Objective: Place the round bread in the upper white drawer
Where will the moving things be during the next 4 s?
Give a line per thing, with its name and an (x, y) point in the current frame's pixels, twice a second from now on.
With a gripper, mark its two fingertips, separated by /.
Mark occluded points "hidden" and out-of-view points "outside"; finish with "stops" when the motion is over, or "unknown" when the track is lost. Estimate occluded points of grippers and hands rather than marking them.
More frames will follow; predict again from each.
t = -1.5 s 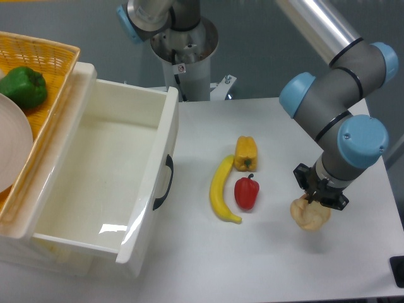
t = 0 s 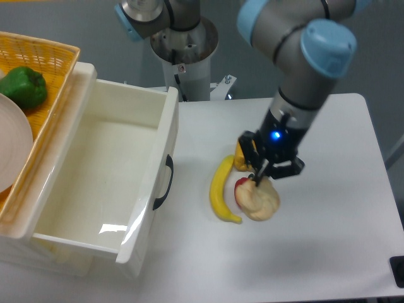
round bread: (258, 199) (202, 178) (152, 171) (119, 166) (106, 163) (102, 159) (97, 155) (93, 152) (93, 152)
gripper: (256, 183)/(256, 183) (204, 156)/(204, 156) (142, 147)/(142, 147) (114, 148)/(114, 148) (117, 158)/(104, 143) (123, 162)/(96, 133) (141, 166)/(111, 137) (203, 176)/(167, 153) (271, 180)/(233, 164)

